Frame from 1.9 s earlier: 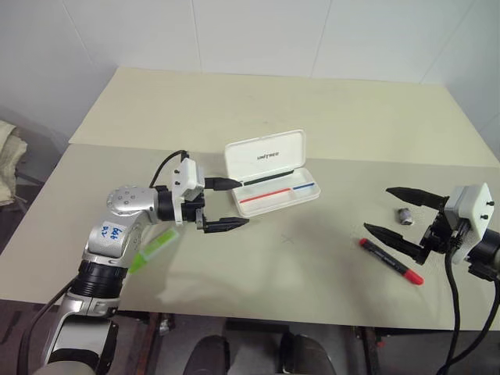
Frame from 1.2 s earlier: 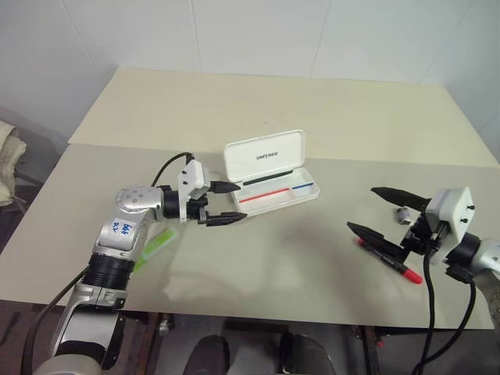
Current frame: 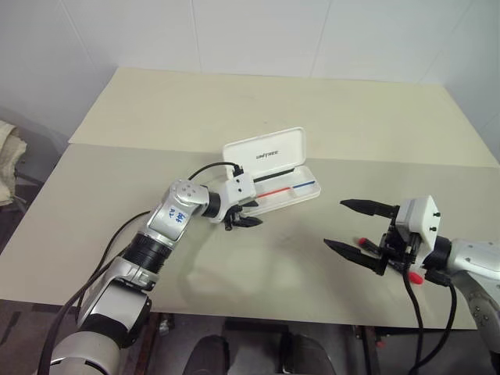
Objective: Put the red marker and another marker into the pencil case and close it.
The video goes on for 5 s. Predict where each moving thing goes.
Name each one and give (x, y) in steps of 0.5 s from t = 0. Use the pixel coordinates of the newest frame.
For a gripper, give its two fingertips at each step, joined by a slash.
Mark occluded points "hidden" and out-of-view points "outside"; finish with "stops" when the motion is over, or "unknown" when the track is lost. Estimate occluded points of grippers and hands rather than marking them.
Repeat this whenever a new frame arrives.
white pencil case: (270, 172) (275, 177) (280, 184) (289, 202) (293, 208) (293, 208) (293, 208) (291, 207) (287, 206) stops
red and black marker: (391, 261) (391, 261) (391, 261) (391, 261) (391, 261) (391, 261) (391, 261) (391, 261) (391, 261) (385, 262) (379, 241)
left gripper: (259, 205)/(262, 222) (259, 209)/(262, 216) (260, 220)/(262, 227) (260, 234)/(261, 242) (264, 238)/(263, 249) (270, 232)/(269, 252) (277, 227)/(274, 255) (253, 206)/(249, 240) (227, 200)/(222, 234) (221, 198)/(216, 232) (211, 191)/(211, 223)
right gripper: (340, 202)/(323, 240) (347, 198)/(330, 237) (347, 193)/(330, 233) (345, 195)/(328, 234) (343, 195)/(325, 234) (340, 195)/(323, 234) (337, 195)/(320, 234) (377, 219)/(356, 249) (394, 237)/(374, 261) (386, 252)/(375, 262) (379, 235)/(371, 243)

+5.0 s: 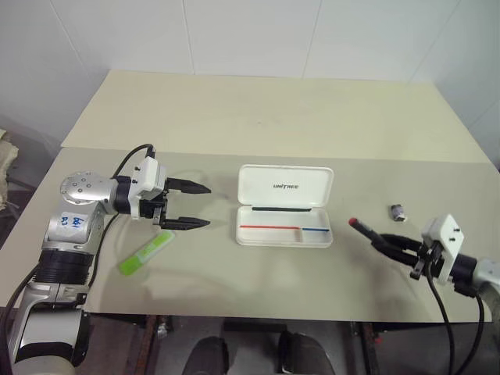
red and black marker: (379, 241) (310, 206) (286, 213) stops
green highlighter: (146, 252) (146, 252) (146, 252) (146, 252) (146, 252) (146, 252) (146, 252) (149, 250) (153, 245) (191, 219) (243, 221)
left gripper: (211, 191)/(211, 223) (204, 194)/(206, 224) (206, 201)/(210, 230) (209, 198)/(214, 227) (180, 211)/(190, 237) (143, 234)/(160, 256) (128, 243)/(148, 262) (133, 241)/(151, 258) (144, 242)/(157, 253) (184, 216)/(192, 229) (235, 215)/(239, 231)
right gripper: (379, 235)/(371, 243) (308, 199)/(305, 210) (284, 208)/(281, 218) (272, 190)/(270, 227) (309, 179)/(300, 219) (322, 176)/(310, 214) (317, 195)/(313, 239) (315, 208)/(320, 258) (314, 207)/(319, 259) (327, 210)/(327, 257) (362, 220)/(355, 262)

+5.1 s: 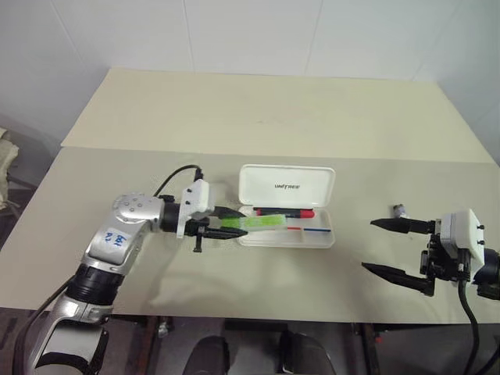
green highlighter: (253, 223) (269, 225) (274, 230) (276, 234) (272, 234) stops
small gray eraser: (402, 213) (402, 213) (402, 213) hidden (402, 213) (397, 212) (373, 208) (349, 205) (322, 215) (317, 230) (319, 235)
left gripper: (245, 216)/(248, 233) (262, 216)/(264, 233) (268, 222)/(271, 240) (274, 217)/(276, 253) (263, 207)/(264, 245) (241, 190)/(243, 228) (234, 185)/(237, 223) (226, 180)/(231, 217) (220, 181)/(225, 219) (221, 186)/(227, 225) (222, 184)/(227, 223)
right gripper: (370, 222)/(361, 263) (372, 218)/(362, 260) (364, 214)/(354, 254) (358, 211)/(346, 253) (398, 200)/(367, 213) (401, 209)/(386, 212) (373, 203)/(361, 208) (345, 197)/(337, 203) (315, 208)/(310, 215) (310, 224)/(305, 233) (311, 224)/(307, 244)

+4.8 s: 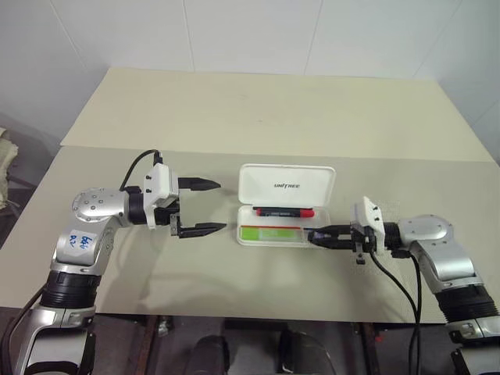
white pencil case: (287, 206) (287, 206) (287, 206) (287, 206) (287, 206) (288, 207) (289, 215) (289, 224) stops
left gripper: (221, 186)/(227, 225) (223, 182)/(229, 221) (216, 186)/(223, 223) (205, 188)/(211, 212) (209, 170)/(211, 173) (235, 167)/(236, 172) (250, 179)/(251, 183) (265, 205)/(266, 209) (280, 223)/(281, 227) (275, 212)/(277, 219) (230, 186)/(239, 211)
right gripper: (312, 230)/(309, 240) (309, 216)/(305, 250) (338, 195)/(334, 233) (365, 196)/(358, 234) (355, 191)/(346, 230) (345, 184)/(334, 223) (340, 186)/(329, 224) (342, 187)/(330, 224) (343, 187)/(332, 224) (345, 190)/(332, 227) (352, 197)/(341, 234)

